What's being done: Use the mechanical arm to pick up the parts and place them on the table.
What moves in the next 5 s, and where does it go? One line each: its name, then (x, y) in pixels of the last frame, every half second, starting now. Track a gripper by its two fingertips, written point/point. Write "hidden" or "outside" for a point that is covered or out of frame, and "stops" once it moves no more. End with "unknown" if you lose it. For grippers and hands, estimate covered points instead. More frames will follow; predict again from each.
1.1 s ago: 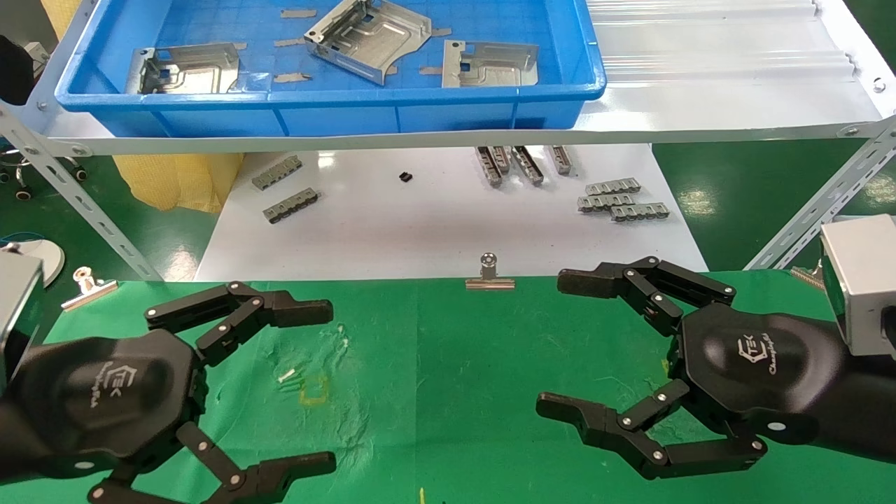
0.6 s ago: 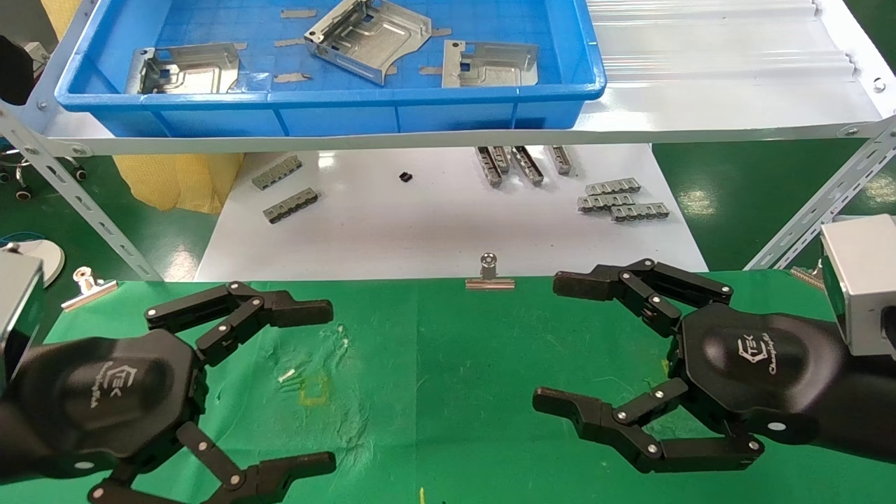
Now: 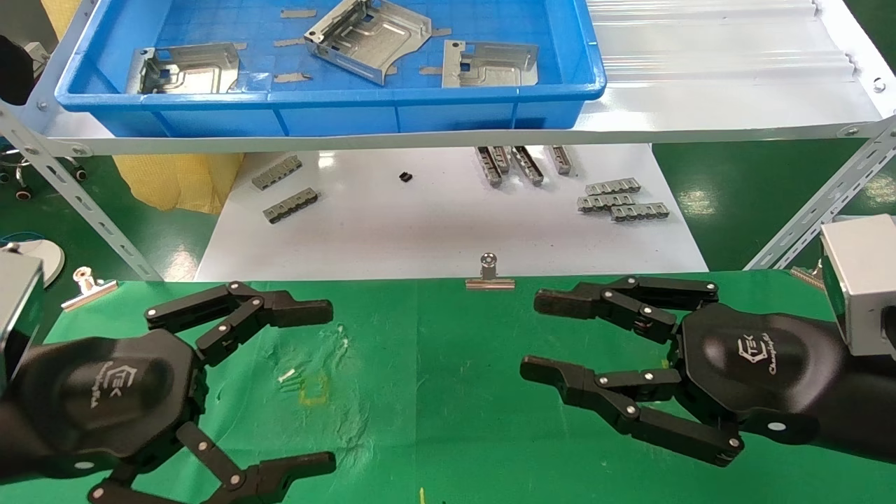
stamped metal bracket: (368, 36) (368, 36) (368, 36) (368, 36) (368, 36) (368, 36) (381, 41) (381, 40) (332, 13) (304, 102) (268, 327)
robot's left gripper: (331, 443)/(328, 318) (331, 443)/(328, 318) (332, 435)/(327, 314) (346, 209)/(317, 133) (381, 0)/outside (365, 5)/outside (376, 27)/(338, 6) (369, 20)/(353, 12) outside (268, 20)/(263, 7) (275, 261)/(275, 249)
robot's right gripper: (531, 369)/(540, 293) (526, 341)/(529, 314) (526, 331)/(527, 324) (526, 330)/(527, 324) (526, 330)/(527, 324) (526, 338)/(528, 318) (530, 364)/(538, 297) (541, 390)/(552, 280) (546, 399)/(557, 276) stops

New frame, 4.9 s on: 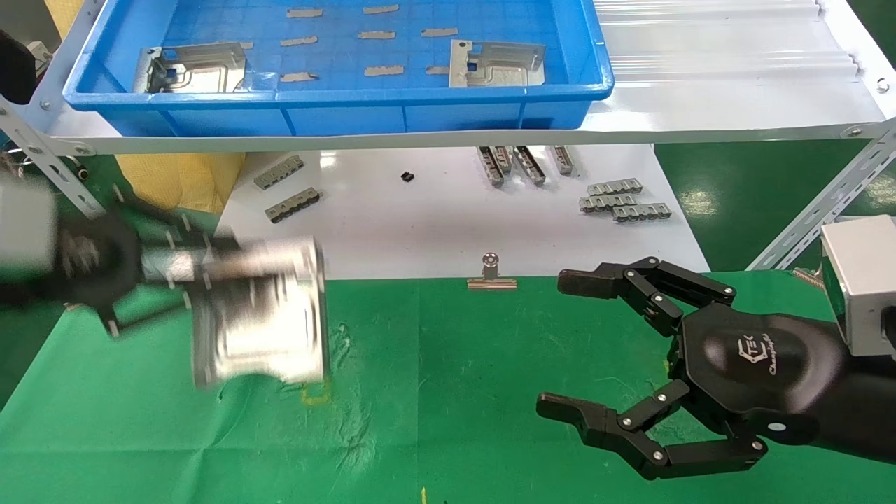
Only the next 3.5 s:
stamped metal bracket: (260, 311) (301, 392) (300, 372) stops
robot's left gripper: (267, 225)/(266, 213) (301, 326)/(302, 316) (304, 335)/(305, 325) (305, 341)/(305, 317) (306, 347)/(302, 298) (319, 348)/(311, 283) (332, 345)/(319, 272) (335, 359)/(322, 274)

